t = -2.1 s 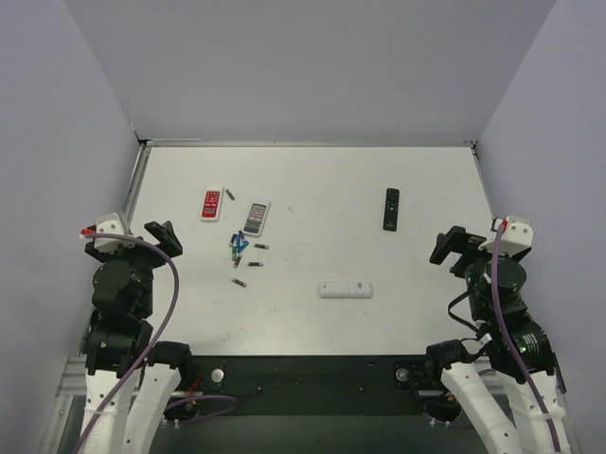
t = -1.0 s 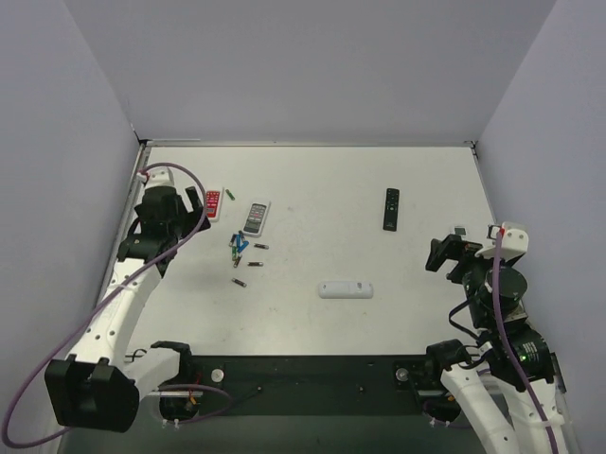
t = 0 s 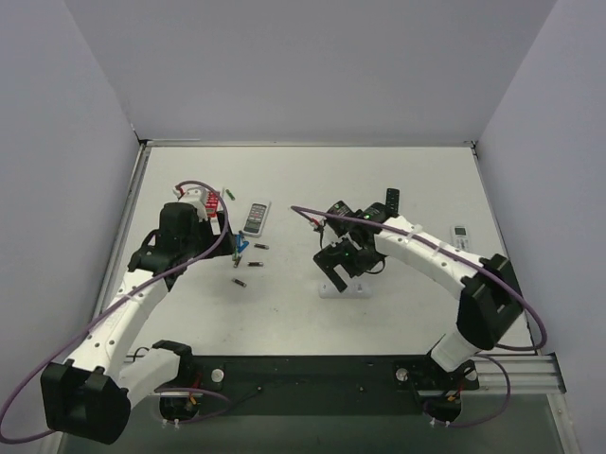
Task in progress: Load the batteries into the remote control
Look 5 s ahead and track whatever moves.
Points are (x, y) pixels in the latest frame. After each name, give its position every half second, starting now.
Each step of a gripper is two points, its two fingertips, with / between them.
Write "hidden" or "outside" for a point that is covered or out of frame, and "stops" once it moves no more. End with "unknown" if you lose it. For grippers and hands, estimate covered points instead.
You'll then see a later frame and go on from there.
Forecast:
white remote control: (346, 290) (346, 290) (346, 290) (317, 272) (298, 259) (295, 256) (294, 259) (267, 287) (259, 291) stops
white battery cover: (331, 289) hidden hidden hidden (293, 244) (292, 241) (301, 245) (259, 298) (246, 309) stops
black battery: (239, 282) (239, 282) (239, 282) (239, 282) (239, 282) (239, 282) (239, 282) (239, 282) hidden hidden (225, 258)
robot's left gripper: (205, 245)/(235, 242) (207, 252)/(237, 252) (216, 261)/(244, 260) (237, 253)/(259, 251) (266, 235)/(280, 240) (288, 239)/(292, 248) (296, 244)/(297, 252) (292, 247)/(297, 258) (251, 255)/(270, 255) (214, 291)/(236, 280) (205, 301)/(227, 287)
robot's right gripper: (341, 290)/(369, 268) (341, 300)/(360, 273) (342, 297)/(350, 286) (316, 285)/(326, 277) (291, 264)/(300, 257) (292, 262)/(299, 254) (294, 266)/(300, 259) (298, 261)/(299, 260) (306, 282)/(319, 272) (283, 295)/(295, 276) (270, 299)/(278, 281)

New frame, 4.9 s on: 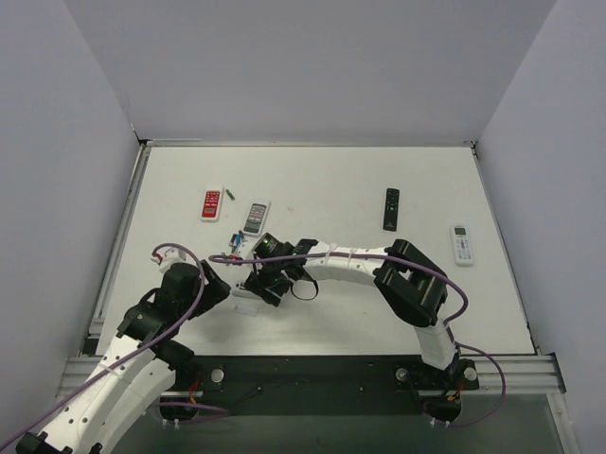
white remote control: (259, 291) (283, 292) (328, 276) stops
black battery: (225, 258) (225, 258) hidden (225, 258) (225, 258) (224, 259) (272, 245) (306, 252) (314, 252) stops
robot's left gripper: (205, 300)/(227, 287) (209, 297)/(231, 285) (210, 283)/(232, 271) (211, 263)/(227, 254) (217, 260)/(226, 256) (221, 257)/(221, 257) (272, 242)/(272, 242) (307, 250)/(307, 250) (314, 249)/(314, 249) stops
robot's right gripper: (268, 300)/(277, 281) (295, 300)/(302, 286) (330, 286)/(344, 279) (328, 291)/(351, 281) (331, 287)/(355, 278) (334, 282)/(358, 273) (319, 251)/(339, 246) (310, 240)/(319, 240) (310, 238)/(315, 238) (312, 238)/(317, 239) (314, 241)/(317, 241)

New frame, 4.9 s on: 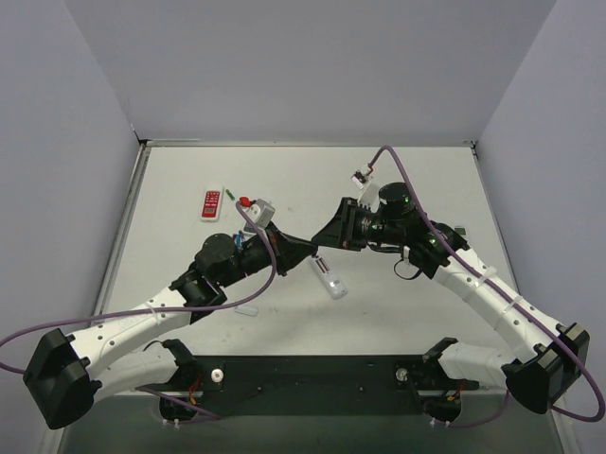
black battery: (315, 250) (319, 249) (322, 250) (321, 256) (322, 263) (325, 266) (329, 266) (337, 266) hidden hidden hidden
robot's left gripper: (315, 245)/(315, 245) (306, 239)/(316, 245) (277, 256)/(295, 261) (271, 270)/(290, 274) (268, 273)/(287, 276) (268, 273)/(287, 277) (268, 274)/(287, 277) (268, 276)/(287, 279) (265, 275)/(284, 274) (258, 278)/(274, 272) (266, 276)/(280, 270)
robot's right gripper: (313, 240)/(317, 241) (318, 240)/(321, 240) (322, 242)/(325, 241) (313, 253)/(316, 251) (317, 255)/(320, 253) (320, 257)/(324, 255) (324, 260)/(330, 257) (326, 260)/(341, 253) (322, 276)/(343, 266) (326, 292)/(345, 282) (328, 289)/(340, 282)

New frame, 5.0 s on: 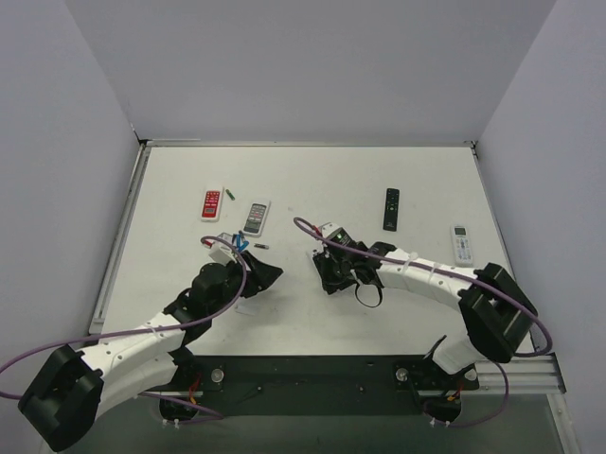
white remote control: (324, 271) (307, 255) (298, 257) (300, 254) (300, 253) (277, 265) (274, 278) (274, 284) (275, 286) (277, 280) (280, 262)
black battery: hidden hidden hidden hidden hidden (339, 266) (339, 266) (339, 266) (339, 266) (318, 240) (298, 242)
robot's left gripper: (267, 275)/(281, 269) (286, 266)/(299, 263) (296, 260)/(307, 258) (296, 257)/(306, 254) (303, 254)/(304, 254) (276, 269)/(279, 270) (272, 282)/(275, 284) (271, 287)/(274, 289) (272, 290)/(275, 292) (275, 284)/(278, 285) (278, 264)/(281, 265)
robot's right gripper: (326, 287)/(338, 280) (308, 274)/(320, 267) (299, 278)/(311, 271) (300, 271)/(313, 265) (301, 269)/(317, 262) (327, 245)/(354, 239) (328, 258)/(345, 254) (335, 261)/(341, 260) (336, 263)/(339, 262) (315, 235)/(318, 235) (294, 234)/(297, 233)

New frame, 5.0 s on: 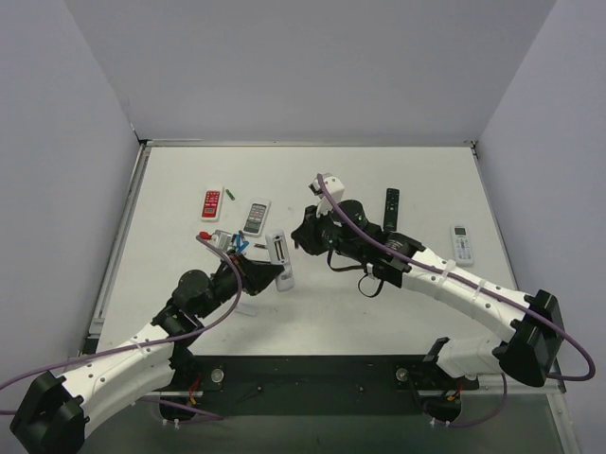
black battery: (296, 242) (282, 245) (281, 245) (280, 245) (279, 245) (279, 246) (279, 246) (280, 247) (280, 248) (284, 248) (287, 250)
robot's right gripper: (293, 234)/(296, 233) (279, 234)/(282, 232) (281, 231)/(284, 229) (278, 238)/(281, 236) (279, 234)/(282, 232) (278, 239)/(281, 237) (280, 241)/(286, 237) (278, 246)/(291, 238) (280, 236)/(301, 218) (290, 241)/(298, 223) (291, 248)/(295, 228)

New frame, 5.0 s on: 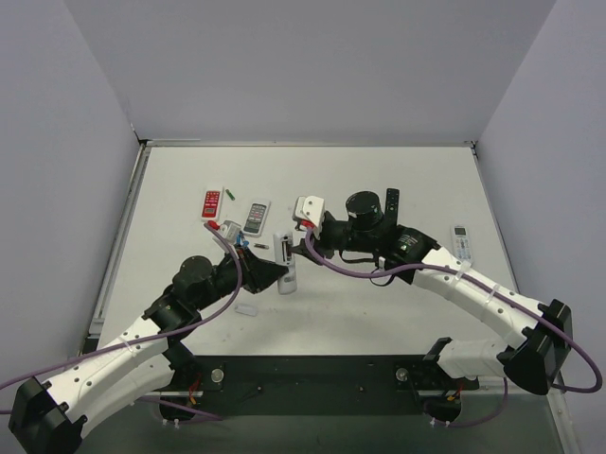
robot's right gripper: (291, 247)/(295, 228) (291, 252)/(293, 232) (291, 250)/(292, 239) (292, 248)/(293, 240) (292, 249)/(292, 242) (291, 247)/(291, 241) (288, 251)/(288, 245) (294, 261)/(294, 257) (296, 257)/(298, 250) (296, 251)/(301, 232) (291, 247)/(293, 233)

